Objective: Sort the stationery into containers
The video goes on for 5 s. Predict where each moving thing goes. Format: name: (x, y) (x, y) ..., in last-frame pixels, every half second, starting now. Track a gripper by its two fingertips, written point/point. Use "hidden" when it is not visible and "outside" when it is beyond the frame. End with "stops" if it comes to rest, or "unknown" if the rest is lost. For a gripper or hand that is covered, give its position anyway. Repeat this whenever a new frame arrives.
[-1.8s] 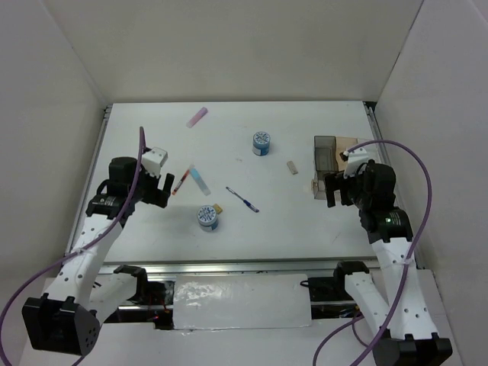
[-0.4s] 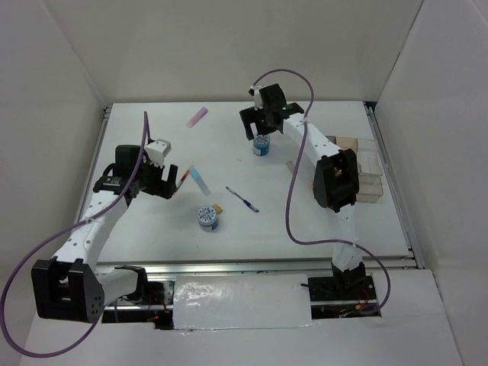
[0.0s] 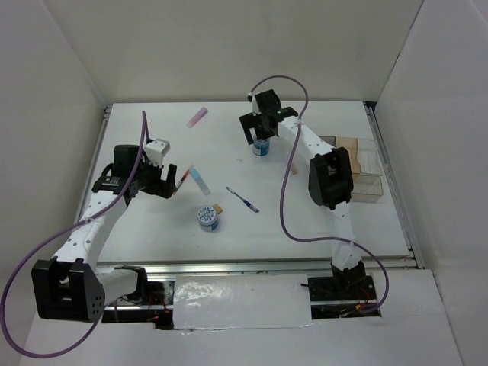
blue jar with patterned lid: (261, 143) (261, 143) (297, 143) (335, 143) (371, 143) (372, 145) (371, 143) (370, 140) (366, 139) (363, 139) (363, 142)
robot's right gripper: (250, 141)/(270, 134) (254, 146)/(271, 139) (260, 147)/(275, 142) (332, 120)/(352, 121) (365, 137)/(384, 143) (368, 142)/(384, 150) (367, 138)/(383, 146) (366, 134)/(382, 141) (362, 133)/(378, 141) (357, 133)/(373, 140) (356, 130)/(375, 139)

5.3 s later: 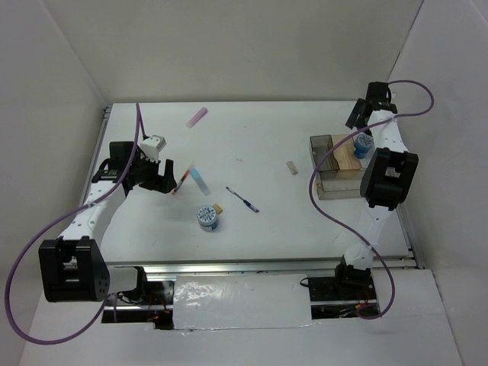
blue jar with patterned lid: (207, 218) (207, 218) (207, 218) (207, 218) (208, 218) (252, 187) (320, 141) (372, 156) (377, 154) (372, 156) (368, 157)
yellow eraser: (217, 208) (217, 208) (217, 208) hidden hidden hidden (222, 199) stops
robot's left gripper: (154, 178)/(176, 184) (147, 175)/(169, 181) (145, 177)/(167, 182) (145, 178)/(166, 182) (144, 178)/(165, 183) (144, 178)/(165, 183) (146, 176)/(166, 181) stops
robot's right gripper: (354, 129)/(374, 138) (294, 120)/(318, 112) (210, 205)/(218, 183) (203, 224)/(211, 202) (204, 225)/(212, 206) (208, 219)/(216, 203) (309, 136)/(328, 132) (365, 155)/(385, 157) (370, 148)/(389, 151) (365, 150)/(384, 153) (361, 153)/(379, 156)

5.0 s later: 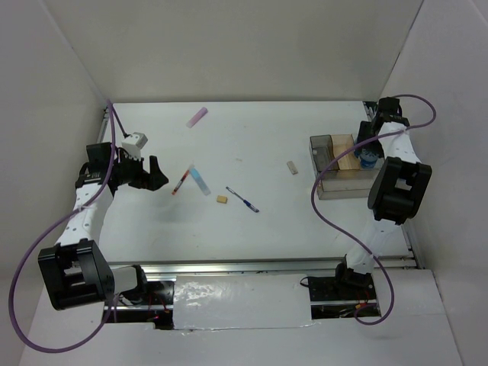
pink highlighter: (197, 117) (197, 117) (197, 117) (197, 117) (197, 117) (197, 117) (201, 119) (212, 126) (220, 136) (238, 154) hidden
robot's left gripper: (147, 174)/(168, 179) (148, 175)/(168, 180) (148, 174)/(167, 180) (160, 137)/(179, 142) (182, 121)/(199, 124) (183, 121)/(201, 124) (188, 124)/(196, 126) (200, 139)/(206, 141) (207, 138)/(212, 141) (226, 169)/(230, 172) (241, 188)/(243, 190)
robot's right gripper: (361, 153)/(379, 156) (359, 145)/(382, 150) (331, 139)/(353, 141) (314, 156)/(334, 158) (311, 156)/(331, 157) (310, 158)/(330, 159) (310, 158)/(329, 160) (306, 158)/(326, 159) (307, 154)/(327, 151) (287, 169)/(299, 149) (264, 196)/(264, 173)

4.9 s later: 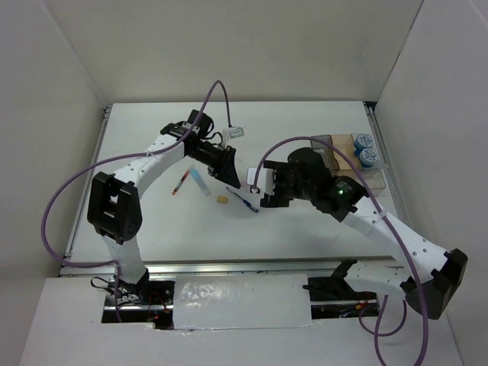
robot's left gripper: (237, 184)/(240, 186) (243, 191)/(245, 192) (247, 193)/(249, 195) (227, 167)/(236, 171) (197, 154)/(216, 158) (196, 155)/(216, 160) (198, 157)/(218, 162) (197, 157)/(217, 163) (190, 174)/(211, 175) (190, 185)/(208, 183) (197, 183)/(212, 182)
robot's right gripper: (266, 193)/(268, 171) (259, 201)/(257, 181) (259, 195)/(258, 187) (274, 181)/(274, 177) (330, 155)/(334, 154) (338, 149)/(342, 149) (340, 154)/(344, 154) (339, 154)/(349, 154) (336, 136)/(347, 136) (327, 136)/(338, 134) (321, 142)/(331, 138)

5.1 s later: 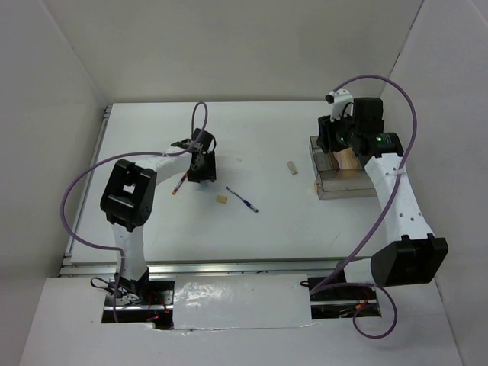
light blue highlighter: (203, 178) (205, 171) (216, 171) (244, 180) (250, 185) (256, 189) (263, 193) (304, 170) (341, 150) (345, 153) (346, 157)
robot's left gripper: (198, 181)/(212, 180) (205, 173)/(212, 173) (217, 171)/(224, 170) (244, 180)/(249, 179) (251, 191)/(256, 190) (254, 195)/(258, 193) (229, 160)/(244, 154) (193, 139)/(214, 140) (190, 146)/(212, 148) stops
robot's right gripper: (317, 142)/(328, 138) (314, 153)/(324, 148) (287, 179)/(291, 166) (251, 212)/(247, 203) (245, 208)/(240, 199) (248, 201)/(246, 198) (259, 196)/(258, 192) (315, 144)/(318, 142) (337, 141)/(340, 141) (343, 144)/(346, 143) (341, 150)/(350, 148)

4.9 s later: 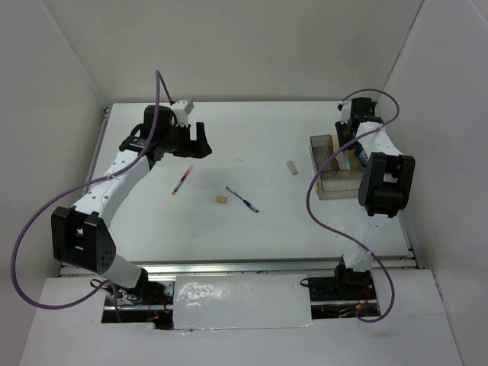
red pen: (182, 180) (182, 180) (182, 180) (182, 180) (190, 183) (203, 192) (212, 200) (217, 205) (219, 206) (233, 203) (287, 130)
robot's left gripper: (189, 148)/(211, 150) (174, 157)/(194, 161) (168, 178)/(181, 181) (177, 181)/(183, 183) (188, 183)/(188, 183) (208, 189)/(208, 189) (210, 200)/(210, 200) (217, 206)/(217, 206) (218, 207)/(218, 207) (201, 191)/(212, 191) (177, 155)/(197, 157)
robot's right gripper: (342, 150)/(348, 149) (335, 143)/(344, 142) (311, 146)/(320, 143) (299, 161)/(319, 146) (284, 176)/(295, 153) (254, 196)/(252, 175) (231, 211)/(224, 197) (226, 210)/(220, 198) (222, 204)/(220, 201) (239, 200)/(239, 200) (311, 142)/(311, 142)

